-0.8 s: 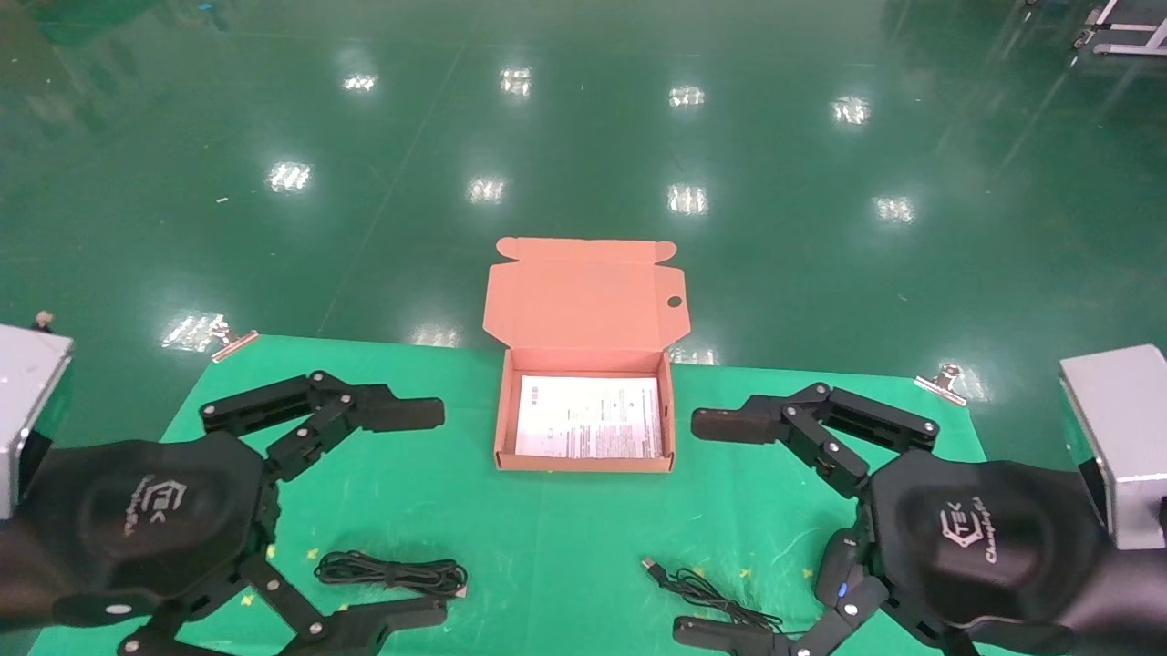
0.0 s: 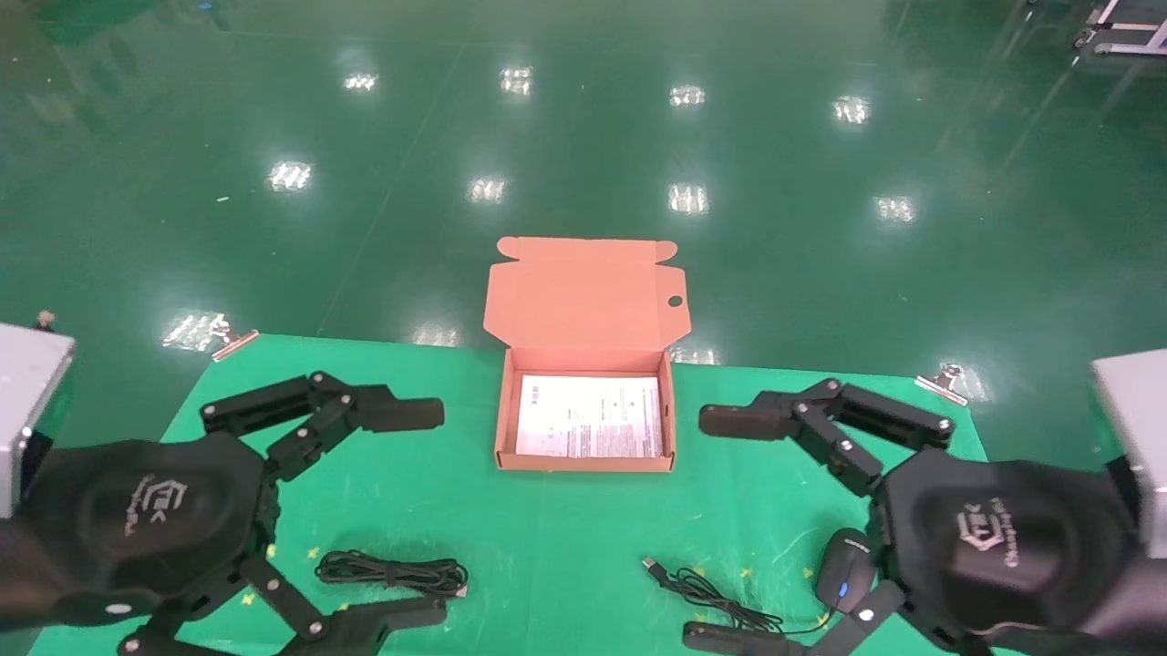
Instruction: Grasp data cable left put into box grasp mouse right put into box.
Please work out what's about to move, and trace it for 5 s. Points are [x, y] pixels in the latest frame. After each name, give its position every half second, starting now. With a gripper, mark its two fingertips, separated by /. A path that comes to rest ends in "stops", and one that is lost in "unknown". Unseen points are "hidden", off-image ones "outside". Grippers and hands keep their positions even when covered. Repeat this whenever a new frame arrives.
black coiled data cable: [390, 574] [390, 574] [390, 574] [390, 574] [390, 574] [390, 574] [390, 574] [391, 574] [391, 570] [390, 567] [387, 384]
black wired mouse: [844, 569] [844, 569] [844, 569] [844, 569] [844, 569] [844, 569] [844, 569] [844, 569] [843, 566] [842, 565] [806, 428]
robot's left gripper: [427, 604]/[429, 451] outside/[438, 550] [377, 632]/[399, 541] [359, 615]/[373, 536] [377, 620]/[378, 549] [381, 610]/[375, 542] [382, 605]/[376, 544] [385, 598]/[380, 553] [386, 585]/[384, 567] [384, 556]/[383, 548] [382, 400]/[381, 392]
robot's right gripper: [709, 628]/[712, 475] outside/[739, 568] outside/[801, 600] outside/[798, 594] outside/[760, 593] outside/[734, 594] outside/[733, 596] outside/[734, 608] [741, 644]/[736, 624] [746, 597]/[745, 589] [755, 342]/[755, 335]

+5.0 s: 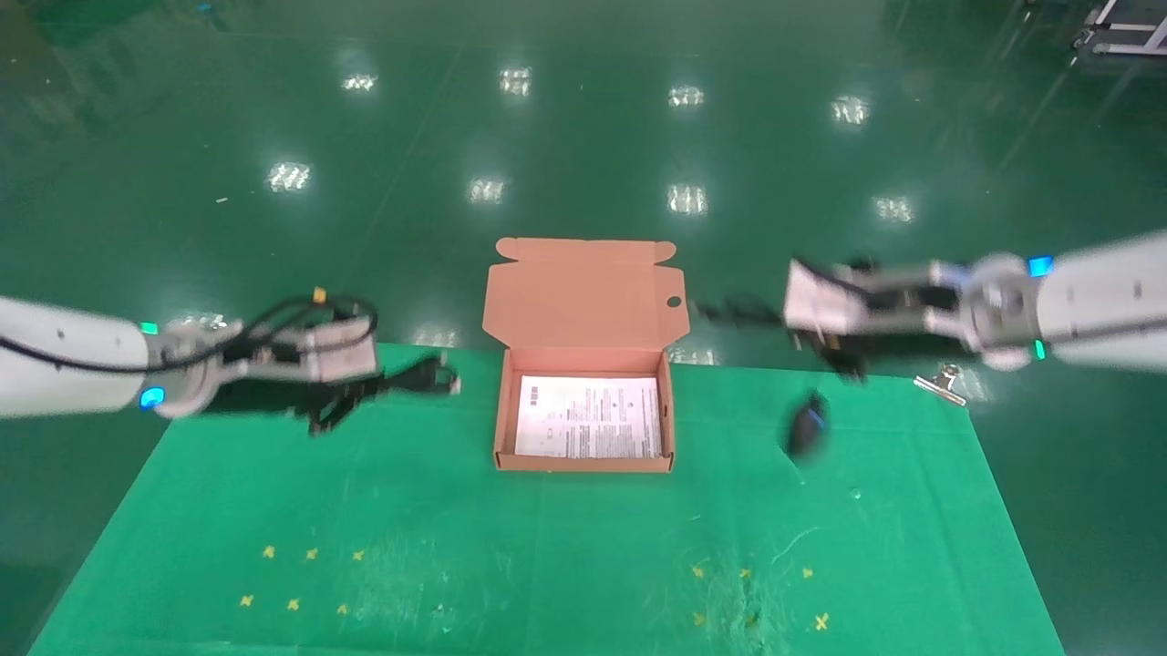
black coiled data cable: [387, 384] [430, 242] [398, 242] [363, 249] [328, 259] [292, 270] [371, 292] [458, 316] [561, 349] [586, 383] [576, 391]
black wired mouse: [806, 428] [615, 248] [605, 248] [593, 287] [578, 351] [563, 415] [572, 423] stops
robot's left gripper: [382, 400]/[381, 392] [413, 269]/[412, 261] [393, 244]/[391, 237] [300, 278]/[299, 271] [265, 284]/[264, 277] [264, 285]/[263, 278] [313, 301]/[311, 294] [450, 326]/[449, 320] [551, 360]/[550, 354] [574, 384]/[574, 377] [559, 347]/[558, 328]
robot's right gripper: [755, 342]/[755, 335] [615, 171]/[616, 163] [563, 152]/[563, 143] [545, 218]/[546, 211] [531, 304]/[533, 298] [564, 355]/[566, 349] [582, 358]/[586, 347] [682, 324]/[692, 291] [757, 338]/[777, 278] [764, 347]/[787, 277] [771, 323]/[796, 251]

